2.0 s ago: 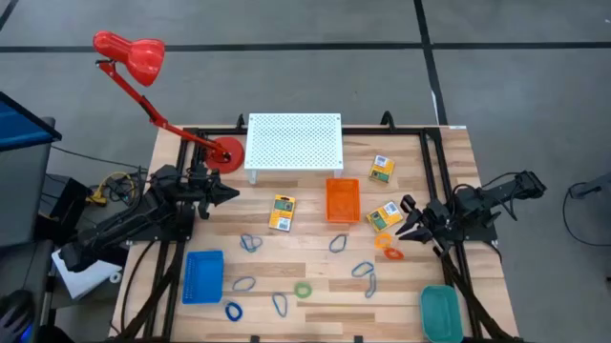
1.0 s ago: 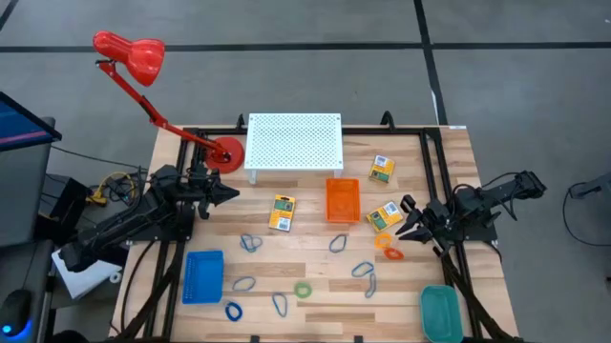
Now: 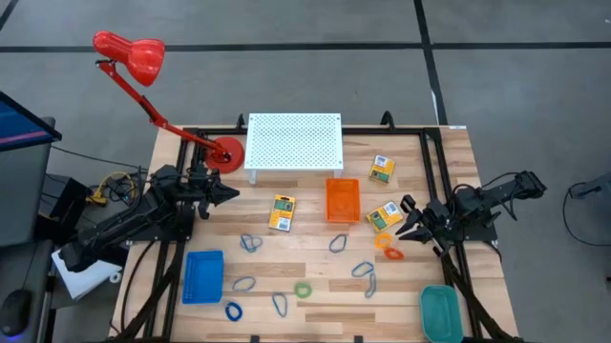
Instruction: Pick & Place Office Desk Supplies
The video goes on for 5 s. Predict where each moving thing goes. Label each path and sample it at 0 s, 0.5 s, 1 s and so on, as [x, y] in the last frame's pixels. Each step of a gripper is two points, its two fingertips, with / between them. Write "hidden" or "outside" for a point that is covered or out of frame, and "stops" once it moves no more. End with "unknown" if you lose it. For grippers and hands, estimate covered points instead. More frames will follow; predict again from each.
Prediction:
robot's left gripper: [240, 193]/[240, 193] [240, 193]/[240, 193] [240, 193]/[240, 193] [240, 193]/[240, 193] [240, 190]/[240, 190] [237, 181]/[237, 181] [235, 184]/[235, 184] [256, 207]/[256, 208] [279, 218]/[281, 230] [274, 193]/[284, 201] [270, 198]/[280, 202]
robot's right gripper: [398, 239]/[396, 235] [398, 239]/[396, 235] [398, 239]/[396, 235] [392, 226]/[390, 222] [401, 231]/[398, 227] [396, 232]/[394, 227] [391, 234]/[389, 230] [385, 212]/[384, 208] [383, 209]/[382, 206] [384, 206]/[384, 203] [386, 211]/[385, 208]

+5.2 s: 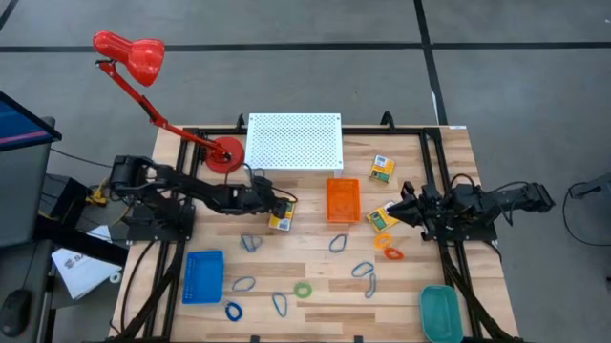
yellow crayon box: [282, 212] [282, 212] [284, 214] [288, 217] [293, 221] [303, 230] [306, 224] [312, 215] [319, 212] stops
robot's left gripper: [274, 198]/[284, 202] [277, 197]/[285, 200] [279, 198]/[282, 200] [283, 202]/[283, 202] [287, 207]/[287, 207] [303, 216]/[303, 216] [302, 213]/[302, 213] [305, 202]/[305, 202] stops
robot's right gripper: [388, 214]/[386, 210] [388, 215]/[386, 211] [388, 215]/[386, 211] [387, 215]/[386, 212] [387, 214]/[385, 210] [388, 213]/[387, 210] [390, 217]/[387, 210] [372, 220]/[368, 204] [337, 219]/[337, 204] [326, 219]/[325, 204] [322, 218]/[321, 206]

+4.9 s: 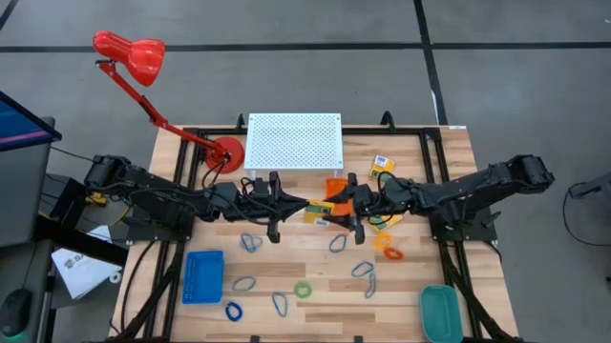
yellow crayon box: [319, 212] [319, 212] [321, 214] [335, 224] [356, 246] [376, 267] [390, 282] hidden hidden [447, 319] hidden
robot's left gripper: [309, 202]/[309, 202] [309, 203]/[309, 203] [308, 199]/[309, 203] [285, 175]/[288, 185] [267, 170]/[271, 183] [266, 167]/[270, 181] [267, 168]/[271, 181] [267, 168]/[271, 182] [267, 170]/[272, 183] [269, 173]/[272, 186] [270, 174]/[273, 188]
robot's right gripper: [322, 219]/[321, 205] [322, 216]/[322, 213] [322, 215]/[322, 213] [341, 226]/[340, 224] [373, 251]/[373, 250] [383, 272]/[384, 271] [392, 283]/[394, 283] [430, 304]/[433, 303] [440, 310]/[442, 309] stops

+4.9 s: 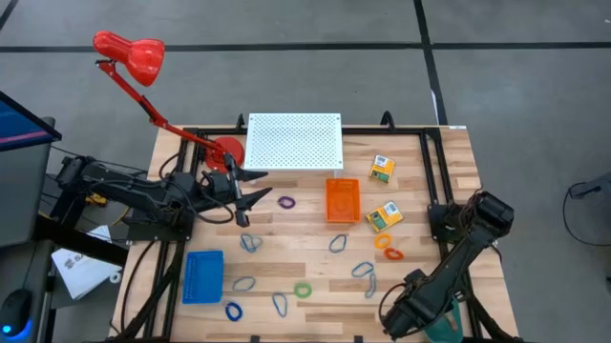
yellow crayon box: [384, 216] [384, 216] [384, 216] [384, 216] [384, 216] [384, 216] [384, 216] [384, 217] [389, 226] [396, 238] hidden
robot's right gripper: [443, 310]/[446, 309] [446, 317]/[449, 315] [445, 313]/[454, 307] [405, 277]/[415, 270] [368, 227]/[376, 218] [373, 225]/[380, 218] [372, 230]/[380, 223] [377, 227]/[380, 224] [378, 230]/[378, 230] [384, 250]/[384, 250] [402, 263]/[402, 263]

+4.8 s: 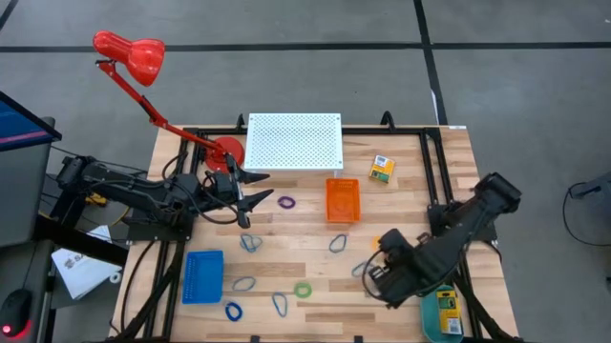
yellow crayon box: hidden hidden hidden [440, 320] [439, 319] [439, 317] [442, 311] [444, 306] [439, 306] [433, 311] [433, 313]
robot's right gripper: [394, 257]/[394, 257] [419, 280]/[419, 280] [451, 305]/[451, 305] [446, 319]/[446, 319] [438, 317]/[438, 317] [438, 309]/[439, 308] [441, 299]/[448, 291] [443, 295]/[451, 284] [443, 292]/[455, 281] [437, 297]/[449, 286] [403, 310]/[413, 304]

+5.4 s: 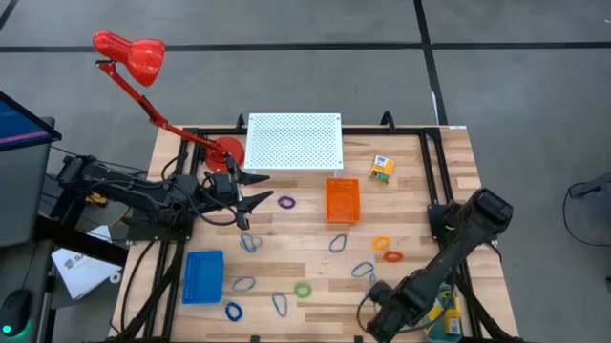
yellow crayon box: [433, 313] [436, 312] [443, 309] [446, 305] [446, 303] [446, 301] [446, 301] [446, 301] [448, 308] [446, 309] [445, 313]
robot's right gripper: [391, 323]/[394, 320] [409, 314]/[409, 314] [429, 314]/[429, 314] [444, 299]/[444, 299] [441, 289]/[441, 288] [433, 278]/[439, 272] [434, 285]/[441, 276] [440, 289]/[446, 281] [444, 297]/[444, 297] [447, 295]/[447, 295] [449, 301]/[449, 301]

